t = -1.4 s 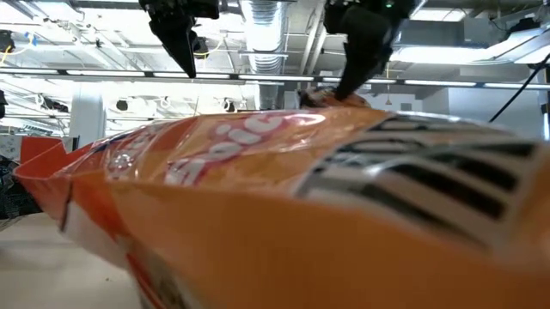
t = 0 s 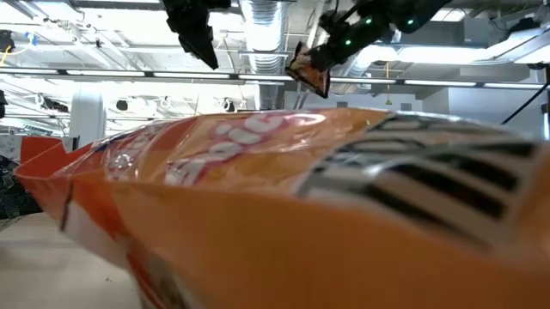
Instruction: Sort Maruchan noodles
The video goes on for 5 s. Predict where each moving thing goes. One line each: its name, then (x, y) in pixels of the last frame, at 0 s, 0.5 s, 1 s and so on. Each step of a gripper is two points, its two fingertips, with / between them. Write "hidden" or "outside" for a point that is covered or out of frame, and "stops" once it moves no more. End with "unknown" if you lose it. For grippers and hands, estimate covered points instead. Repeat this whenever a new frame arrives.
robot's left gripper: (217, 66)/(216, 62) (216, 69)/(216, 67) (214, 71)/(214, 68) (214, 71)/(214, 68) (205, 75)/(205, 73) (204, 75)/(204, 73) (190, 80)/(190, 77) (184, 80)/(184, 76) (182, 79)/(182, 74) (198, 74)/(196, 64) (223, 93)/(217, 89)
robot's right gripper: (310, 64)/(310, 63) (293, 112)/(294, 112) (297, 142)/(297, 142) (298, 149)/(299, 146) (298, 149)/(301, 143) (305, 145)/(307, 138) (326, 106)/(329, 101) (343, 82)/(346, 81) (364, 56)/(367, 61) (373, 35)/(374, 44) (378, 30)/(378, 39)

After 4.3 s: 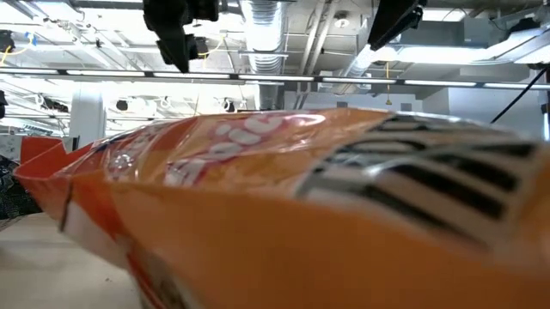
robot's left gripper: (188, 70)/(185, 62) (211, 79)/(206, 72) (232, 132)/(226, 131) (236, 150)/(229, 150) (265, 142)/(258, 140) (261, 175)/(254, 174) (257, 199)/(252, 200) (251, 193)/(251, 193) (238, 167)/(238, 167) (237, 145)/(237, 145) (234, 99)/(234, 99)
robot's right gripper: (369, 42)/(371, 50) (376, 30)/(377, 39) (383, 32)/(382, 42) (384, 33)/(384, 42) (385, 33)/(384, 42) (386, 32)/(385, 41) (384, 30)/(383, 39) stops

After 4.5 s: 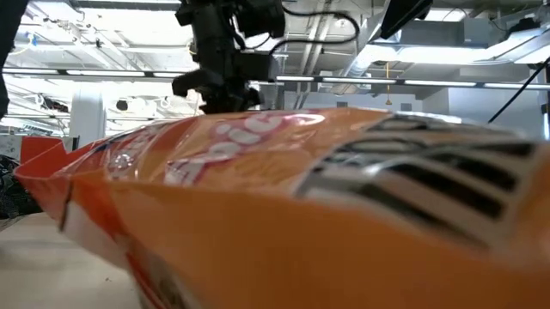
robot's left gripper: (237, 145)/(237, 145) (234, 99)/(234, 99) (233, 100)/(233, 100) (230, 122)/(230, 122) (227, 134)/(227, 134) (225, 135)/(227, 136) (226, 117)/(228, 115) (210, 80)/(210, 73) (197, 43)/(194, 36) (192, 48)/(189, 41) (196, 46)/(194, 38)
robot's right gripper: (383, 30)/(382, 38) (383, 30)/(382, 37) (383, 30)/(382, 38) (383, 30)/(382, 38) (383, 30)/(382, 38) (383, 30)/(382, 38) (383, 30)/(383, 38) (397, 21)/(395, 39) (499, 27)/(496, 56) outside outside

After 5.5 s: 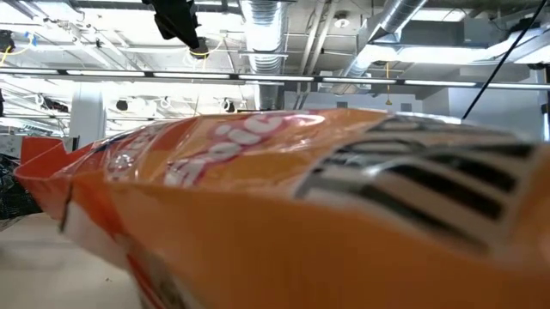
orange noodle packet: hidden hidden hidden hidden (480, 108) (351, 100) (333, 107) (316, 115) hidden hidden hidden
robot's left gripper: (196, 46)/(194, 38) (196, 46)/(193, 39) (196, 46)/(193, 39) (196, 46)/(194, 39) (192, 27)/(190, 18) outside (175, 2)/outside (183, 12)/(180, 7) stops
robot's right gripper: outside outside outside outside (477, 92)/(477, 92) (359, 87)/(359, 87) (311, 93)/(311, 93) (310, 105)/(310, 105) (307, 117)/(307, 117) (309, 131)/(309, 131) (311, 133)/(310, 132)

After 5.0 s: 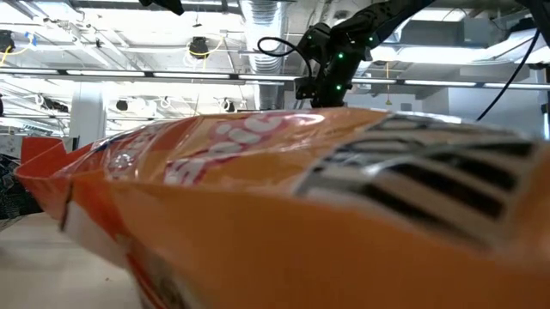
robot's left gripper: (183, 12)/(181, 7) (182, 13)/(180, 7) (179, 15)/(178, 10) (172, 21)/(170, 17) (156, 32)/(153, 28) (122, 50)/(120, 43) (94, 73)/(92, 67) (47, 137)/(44, 136) (51, 170)/(50, 171) (46, 177)/(46, 179) (49, 174)/(49, 174)
robot's right gripper: (311, 133)/(310, 132) (310, 133)/(309, 130) (307, 127)/(307, 123) (318, 108)/(318, 103) (321, 85)/(321, 83) (335, 73)/(332, 72) (368, 60)/(361, 65) (374, 55)/(365, 61) (370, 52)/(362, 60) (363, 48)/(357, 57) (353, 52)/(350, 60)

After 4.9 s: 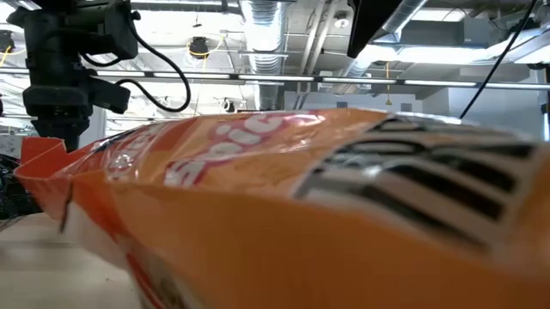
robot's left gripper: (49, 179)/(49, 179) (67, 150)/(67, 150) (97, 133)/(97, 133) (99, 131)/(98, 130) (139, 133)/(136, 121) (128, 138)/(124, 126) (115, 190)/(109, 189) (122, 196)/(120, 197) (127, 160)/(127, 160) (146, 147)/(146, 147) (184, 109)/(184, 109)
robot's right gripper: (356, 50)/(351, 58) (344, 59)/(343, 66) (339, 38)/(336, 53) (336, 26)/(332, 45) (339, 27)/(334, 46) (345, 37)/(340, 55) (343, 39)/(338, 56) (342, 39)/(337, 55) (335, 39)/(332, 54) (319, 32)/(318, 46) (311, 25)/(308, 41)

